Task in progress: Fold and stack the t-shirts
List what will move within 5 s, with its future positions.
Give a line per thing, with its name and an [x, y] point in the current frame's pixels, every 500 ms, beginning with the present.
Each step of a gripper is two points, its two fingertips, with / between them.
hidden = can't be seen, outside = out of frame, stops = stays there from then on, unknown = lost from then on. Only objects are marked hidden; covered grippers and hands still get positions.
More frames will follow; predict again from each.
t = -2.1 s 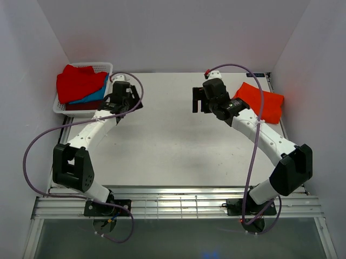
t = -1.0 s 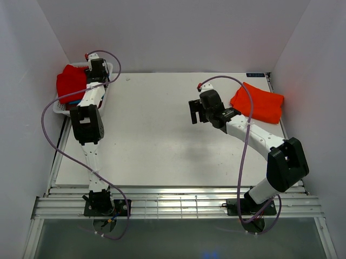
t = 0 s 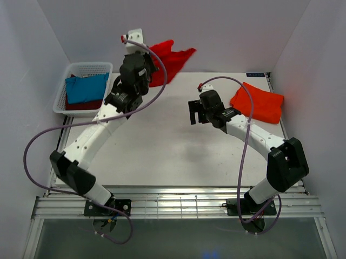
red t-shirt: [165, 63] [185, 125] [183, 128] [183, 128] [183, 128] [190, 108] [205, 75] [215, 111] [201, 127] [197, 132] [196, 135]
robot's left gripper: [147, 53]/[147, 53] [146, 139]/[150, 139] [149, 140]/[153, 139] [147, 141]/[151, 140] [146, 142]/[150, 141] [144, 119]/[145, 119] [151, 92]/[152, 92] [149, 122]/[150, 122] [148, 123]/[148, 123] [159, 132]/[159, 132] [177, 150]/[177, 150]
robot's right gripper: [192, 117]/[209, 114] [197, 118]/[215, 116] [183, 116]/[199, 112] [169, 105]/[180, 102] [172, 110]/[173, 110] [179, 99]/[180, 99] [214, 56]/[215, 55] [201, 140]/[202, 140] [171, 148]/[172, 147] [176, 127]/[190, 123] [184, 123]/[195, 120]

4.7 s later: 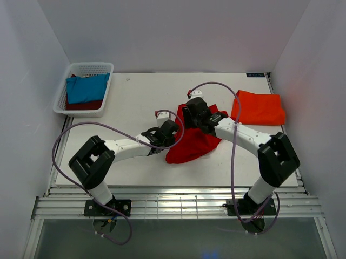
red t-shirt: [196, 133] [196, 136] [195, 139] [192, 137] [191, 126] [194, 122] [193, 121] [175, 125] [175, 136] stops
robot's left gripper: [171, 139]/[171, 139] [176, 155]/[176, 155] [173, 159]/[174, 159] [171, 158]/[172, 158] [143, 131]/[144, 131] [158, 116]/[159, 116] [177, 129]/[178, 129] [168, 121]/[169, 121] [161, 121]/[161, 121] [165, 139]/[171, 139] [161, 162]/[165, 163]
robot's right gripper: [187, 122]/[199, 119] [182, 122]/[191, 119] [184, 123]/[192, 121] [188, 122]/[188, 122] [192, 95]/[192, 95] [197, 91]/[198, 90] [180, 87]/[181, 86] [188, 75]/[188, 75] [194, 90]/[195, 90] [192, 99]/[206, 96] [191, 108]/[207, 104]

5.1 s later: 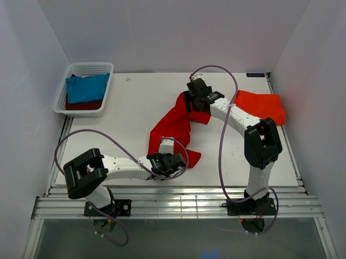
red t-shirt: [175, 134] [174, 134] [174, 134] [175, 134] [173, 137] [187, 118] [206, 114] [212, 143] [204, 148] stops
robot's left gripper: [163, 164]/[168, 165] [163, 165]/[163, 165] [159, 161]/[159, 161] [156, 161]/[156, 161] [144, 135]/[144, 135] [128, 113]/[128, 113] [142, 114]/[142, 114] [146, 148]/[151, 150] [155, 149]/[159, 150] [159, 146]/[169, 148] [162, 145]/[171, 148]
robot's right gripper: [192, 108]/[207, 105] [194, 119]/[209, 115] [197, 124]/[208, 121] [203, 121]/[203, 121] [212, 91]/[213, 91] [240, 70]/[240, 70] [272, 59]/[273, 59] [213, 88]/[213, 88] [208, 95]/[209, 95] stops

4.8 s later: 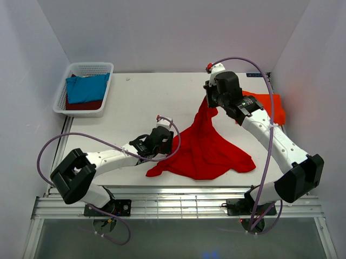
red t-shirt: [203, 149] [203, 149] [199, 147] [193, 145] [192, 146] [192, 146] [192, 146] [192, 145] [193, 142] stops
robot's left gripper: [162, 144]/[172, 146] [166, 146]/[168, 147] [164, 131]/[164, 131] [147, 113]/[147, 113] [144, 124]/[144, 124] [145, 124]/[145, 124] [144, 125]/[144, 125] [143, 125]/[143, 125] [140, 122]/[140, 122] stops
robot's right gripper: [207, 97]/[207, 97] [207, 98]/[207, 98] [211, 97]/[211, 97] [202, 90]/[203, 89] [197, 99]/[209, 96] [200, 121]/[207, 118] [197, 117]/[204, 115] [201, 117]/[201, 117] [208, 102]/[209, 102] [205, 118]/[206, 118] [206, 118]/[208, 117]

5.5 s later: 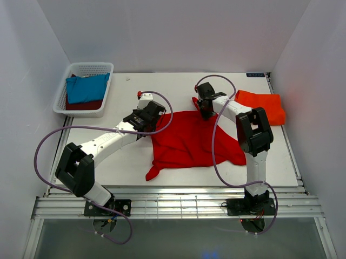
red t-shirt: [193, 140] [193, 140] [194, 139] [194, 139] [194, 139] [194, 139] [194, 138] [194, 138] [193, 135] [191, 123] [193, 112]
robot's left gripper: [141, 122]/[141, 122] [141, 122]/[141, 122] [141, 122]/[141, 122] [141, 122]/[141, 122] [141, 122]/[141, 122] [141, 122]/[141, 122] [140, 122]/[140, 122] [138, 118]/[138, 118] [138, 118]/[138, 118] [136, 95]/[136, 95] [116, 70]/[116, 70]
robot's right gripper: [207, 117]/[209, 116] [209, 114]/[209, 114] [211, 111]/[213, 110] [209, 112]/[212, 111] [207, 117]/[211, 116] [210, 116]/[210, 115] [218, 91]/[219, 91] [219, 99]/[220, 99] [214, 94]/[214, 94] [236, 58]/[236, 58] [269, 45]/[270, 45]

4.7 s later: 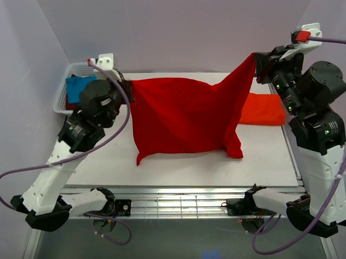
red t-shirt: [189, 114] [197, 110] [206, 135] [192, 125] [189, 48] [174, 87] [174, 115] [175, 122] [174, 125] stops
robot's left gripper: [129, 82]/[129, 82] [110, 76]/[110, 76] [122, 79]/[122, 79] [157, 73]/[157, 73] [124, 35]/[124, 35] [143, 107]/[143, 107] [130, 126]/[130, 126] [123, 141]/[124, 141] [110, 141]/[121, 139] [131, 122]/[131, 122] [130, 120]/[130, 120]
robot's right gripper: [254, 53]/[255, 53] [299, 48]/[300, 48] [275, 46]/[275, 46] [214, 40]/[215, 40] outside [206, 96]/[207, 96] [193, 136]/[193, 135] [199, 172]/[199, 172] [202, 190]/[216, 185] [192, 154]/[202, 151] [185, 151]/[191, 148]

